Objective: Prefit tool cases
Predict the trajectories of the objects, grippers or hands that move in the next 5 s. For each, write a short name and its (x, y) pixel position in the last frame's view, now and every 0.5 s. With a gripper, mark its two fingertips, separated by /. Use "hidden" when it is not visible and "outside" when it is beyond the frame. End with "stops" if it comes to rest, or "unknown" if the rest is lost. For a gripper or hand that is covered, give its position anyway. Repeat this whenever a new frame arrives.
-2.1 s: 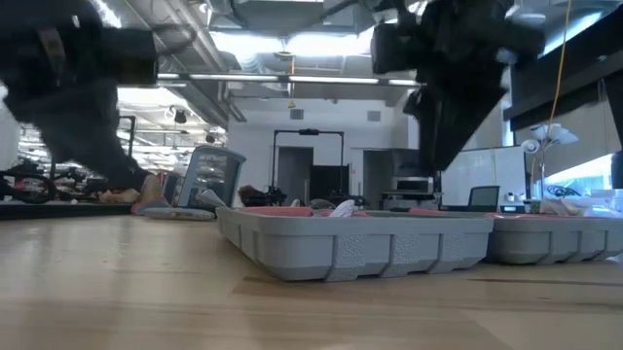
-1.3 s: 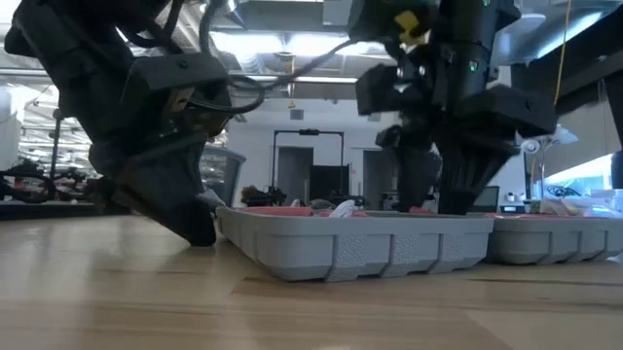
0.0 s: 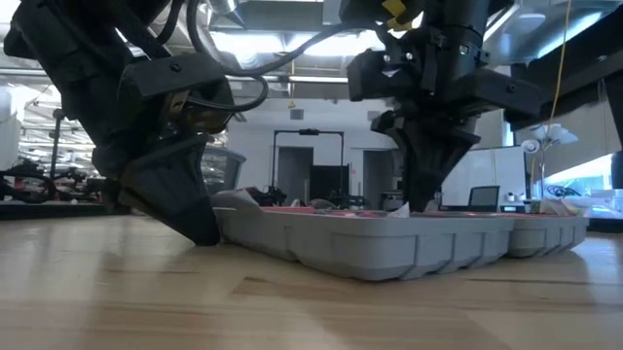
gray plastic tool case: (402, 240) (417, 239) (417, 239) (416, 239) (414, 239) (402, 238) (407, 238) (415, 237) stops
robot's left gripper: (214, 256)/(214, 256) (216, 250)/(216, 250) (202, 242)/(202, 242) (202, 241)/(202, 241) (204, 240)/(204, 240) (203, 240)/(203, 240) (201, 241)/(201, 241) (196, 242)/(196, 242) (190, 259)/(190, 259) (231, 282)/(231, 282) (252, 284)/(252, 284)
robot's right gripper: (417, 213)/(414, 213) (429, 190)/(429, 190) (441, 174)/(440, 174) (440, 195)/(415, 193) (429, 225)/(403, 218) (417, 242)/(415, 241) (425, 214)/(425, 214) (402, 165)/(402, 165) (427, 162)/(427, 162) (435, 188)/(420, 189) (456, 234)/(424, 229)

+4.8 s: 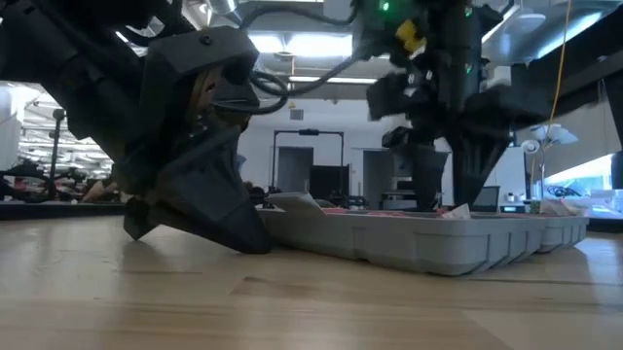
gray plastic tool case: (415, 237) (408, 237) (396, 234) stops
small red and black tool: hidden hidden hidden (394, 150) (355, 126) (336, 161) (333, 194) (325, 201) (318, 207) stops
robot's left gripper: (248, 286)/(248, 286) (251, 284)/(251, 284) (252, 283)/(252, 283) (253, 281)/(253, 281) (201, 231)/(201, 231) (166, 231)/(166, 231) (158, 232)/(158, 232) (155, 232)/(155, 232) (163, 229)/(163, 229) (164, 228)/(164, 228) (159, 229)/(159, 229)
robot's right gripper: (458, 210)/(426, 209) (444, 251)/(420, 243) (432, 247)/(416, 238) (428, 202)/(412, 197) (371, 128)/(369, 142) (311, 179)/(329, 196) (301, 189)/(339, 217) (328, 148)/(354, 170) (313, 181)/(313, 182) (304, 204)/(304, 204) (312, 224)/(312, 224)

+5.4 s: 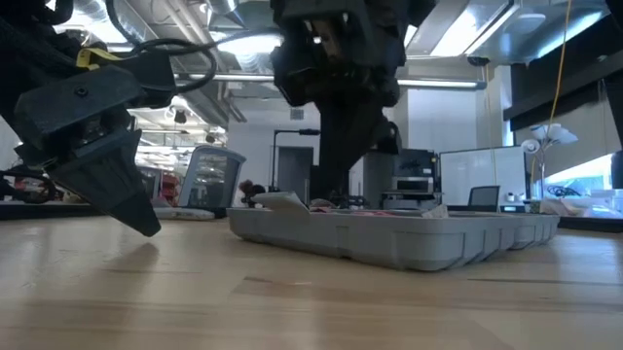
gray plastic tool case: (394, 235) (426, 244) (434, 246) (436, 246) (439, 245) (442, 245) (443, 245) (426, 244) (397, 241) (367, 229) (367, 229)
robot's left gripper: (159, 229)/(159, 229) (160, 229)/(160, 229) (148, 245)/(148, 245) (213, 267)/(213, 267) (241, 271)/(241, 271) (213, 245)/(213, 245) (162, 202)/(162, 202) (170, 249)/(170, 249) (149, 249)/(149, 249) (108, 251)/(108, 251) (109, 244)/(109, 244)
robot's right gripper: (331, 186)/(331, 186) (368, 232)/(368, 232) (365, 205)/(365, 205) (339, 196)/(339, 196) (371, 231)/(371, 231) (316, 157)/(316, 157) (509, 162)/(509, 162) outside (587, 255)/(587, 255) (335, 199)/(335, 199) (338, 134)/(338, 134)

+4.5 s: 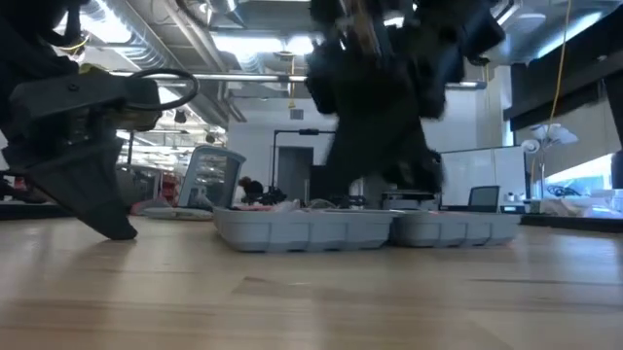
red-handled hammer: hidden hidden hidden hidden hidden hidden hidden (487, 226) (487, 226) (500, 226) (517, 200)
robot's left gripper: (108, 251)/(108, 251) (109, 244)/(109, 244) (160, 204)/(160, 204) (171, 204)/(171, 204) (169, 205)/(169, 205) (164, 208)/(164, 208) (158, 209)/(158, 209) (155, 209)/(155, 209) (150, 212)/(150, 212) (156, 211)/(156, 211) (155, 212)/(155, 212)
robot's right gripper: (335, 199)/(335, 199) (338, 134)/(338, 134) (429, 163)/(429, 163) (450, 196)/(454, 196) (445, 229)/(455, 222) (460, 242)/(462, 240) (504, 209)/(504, 209) (487, 184)/(487, 184) (457, 209)/(463, 208) (467, 245)/(467, 245) (502, 217)/(502, 217)

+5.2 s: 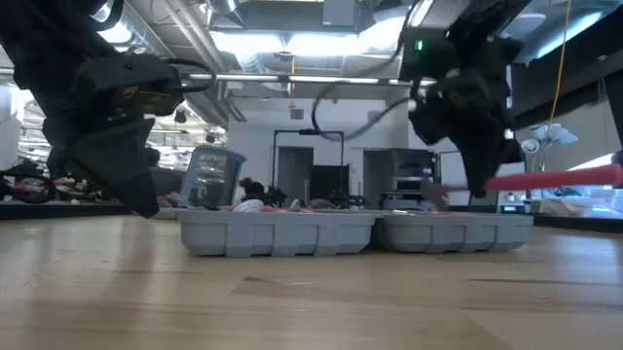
gray plastic tool case: (355, 231) (360, 231) (365, 231) (368, 230) (368, 230) (368, 230) (368, 230) (368, 230) (362, 231) (348, 231) (333, 231)
red-handled hammer: (524, 183) (472, 190) (420, 196) (392, 201) (398, 203) (403, 205) (404, 208) (404, 208) (401, 209) (393, 211) (386, 211)
robot's left gripper: (154, 212)/(154, 212) (130, 223)/(130, 223) (109, 231)/(109, 231) (100, 232)/(100, 232) (104, 230)/(104, 230) (105, 230)/(105, 230) (105, 230)/(105, 230) (105, 230)/(105, 230) (105, 230)/(105, 230) (100, 230)/(100, 230) (109, 224)/(109, 224)
robot's right gripper: (480, 194)/(481, 195) (394, 172)/(395, 173) (362, 210)/(364, 211) (362, 196)/(363, 197) (372, 205)/(373, 205) (380, 211)/(381, 211) (368, 208)/(389, 213) (392, 199)/(396, 200) (395, 199)/(395, 199) (412, 215)/(412, 215) (371, 192)/(371, 192)

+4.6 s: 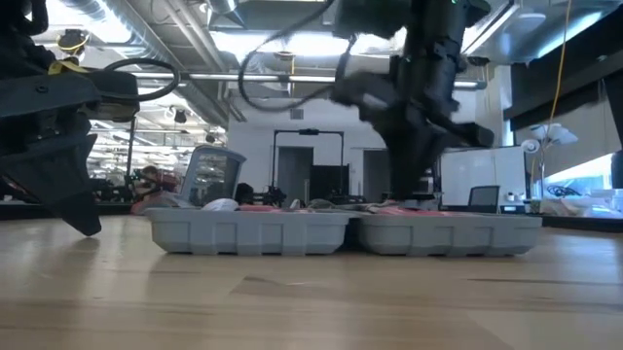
gray plastic tool case: (345, 231) (330, 231) (315, 231) (303, 231) (292, 231) (288, 231) (293, 231) stops
red-handled hammer: (391, 211) (384, 211) (378, 211) (371, 211) (363, 212) (362, 212) (368, 212) stops
robot's left gripper: (98, 230)/(98, 230) (108, 223)/(108, 223) (106, 224)/(106, 224) (116, 230)/(116, 230) (132, 245)/(132, 245) (141, 242)/(141, 242) (143, 241)/(143, 241) (136, 246)/(136, 246) (136, 247)/(136, 247) (134, 246)/(134, 246) (124, 245)/(124, 245)
robot's right gripper: (404, 202)/(404, 202) (369, 198)/(369, 198) (345, 208)/(345, 208) (396, 187)/(396, 187) (377, 211)/(377, 211) (370, 221)/(370, 221) (374, 157)/(374, 157) (421, 172)/(422, 172) (389, 160)/(411, 174) (454, 129)/(484, 146) (472, 129)/(513, 143)

